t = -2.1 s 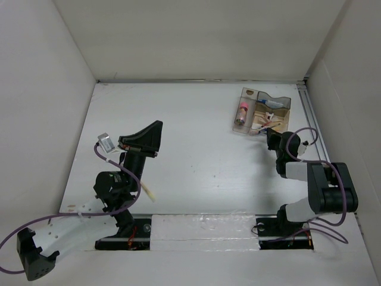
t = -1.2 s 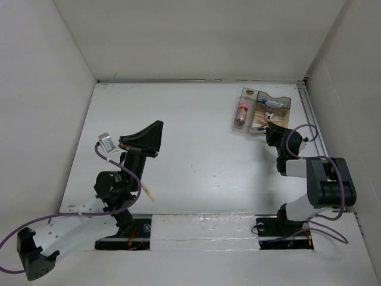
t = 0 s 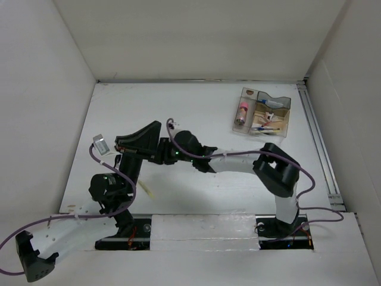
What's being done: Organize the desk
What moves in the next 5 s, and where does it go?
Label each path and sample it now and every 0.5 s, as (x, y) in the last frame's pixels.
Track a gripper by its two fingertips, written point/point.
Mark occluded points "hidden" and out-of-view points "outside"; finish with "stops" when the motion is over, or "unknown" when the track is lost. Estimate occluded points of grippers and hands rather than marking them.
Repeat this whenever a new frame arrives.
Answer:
clear blue pen: hidden (139, 166) hidden hidden hidden (273, 118) (273, 121) (274, 122) hidden hidden (267, 123)
robot's left gripper: (158, 121)/(160, 122) (150, 122)/(154, 125) (148, 123)/(152, 126) (146, 123)/(149, 127) (157, 122)/(161, 125) (162, 122)/(166, 125) stops
robot's right gripper: (150, 158)/(155, 158) (140, 161)/(147, 160) (137, 165)/(140, 164) (155, 157)/(155, 157) (220, 117)/(220, 117) (266, 115)/(266, 115) (266, 123)/(266, 123) (268, 119)/(266, 124) (266, 111)/(266, 113) (269, 104)/(270, 108) (276, 111)/(279, 118)

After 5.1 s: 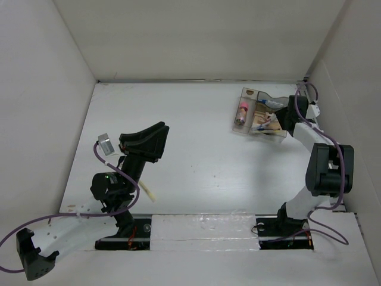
clear blue pen: (267, 123) (266, 125) (267, 126) (267, 130) (272, 127) (274, 130) (272, 127) (269, 125) (265, 127) (263, 128) (262, 127)
robot's right gripper: (278, 114)/(281, 120) (273, 117)/(274, 120) (274, 125)/(274, 125) (268, 126)/(270, 131) (268, 128)/(268, 128) (273, 132)/(273, 132) (274, 126)/(274, 126) (268, 124)/(268, 124) (266, 130)/(266, 130) (271, 127)/(271, 128) (275, 117)/(272, 120)

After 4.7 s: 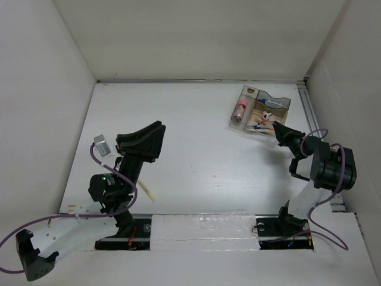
robot's left gripper: (160, 121)/(164, 124) (159, 121)/(163, 124) (159, 120)/(163, 124) (160, 120)/(164, 124) (159, 120)/(163, 124) (161, 120)/(165, 123) (160, 120)/(164, 123) (160, 120)/(164, 123) (161, 120)/(165, 124) (155, 122)/(158, 126) (138, 126)/(140, 131)
robot's right gripper: (274, 122)/(273, 123) (274, 118)/(272, 121) (266, 114)/(263, 119) (282, 96)/(283, 102) (272, 107)/(275, 114) (273, 113)/(276, 120) (271, 117)/(272, 118) (275, 121)/(275, 122) (273, 123)/(275, 129) (214, 136)/(214, 136) (150, 179)/(160, 176)

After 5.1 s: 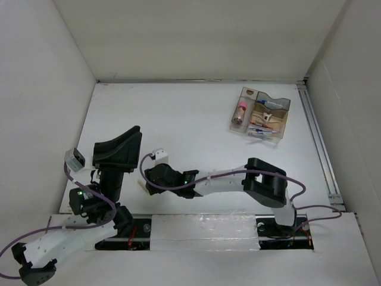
yellow highlighter: (146, 190) hidden hidden hidden (258, 125) (261, 126) (263, 125) (262, 129) stops
robot's left gripper: (138, 126)/(140, 131) (132, 126)/(134, 131) (133, 125)/(135, 130) (143, 123)/(146, 127) (147, 123)/(150, 127) (148, 122)/(152, 127) (149, 122)/(152, 127) (150, 122)/(153, 126) (151, 122)/(155, 125) (159, 119)/(166, 124) (179, 117)/(188, 123)
robot's right gripper: (147, 185)/(157, 180) (146, 190)/(154, 185) (162, 179)/(162, 179) (227, 127)/(227, 127) (262, 122)/(262, 122) (261, 124)/(261, 124) (271, 127)/(271, 127) (273, 130)/(273, 130) (273, 119)/(269, 126) (261, 110)/(261, 110) (267, 138)/(269, 138)

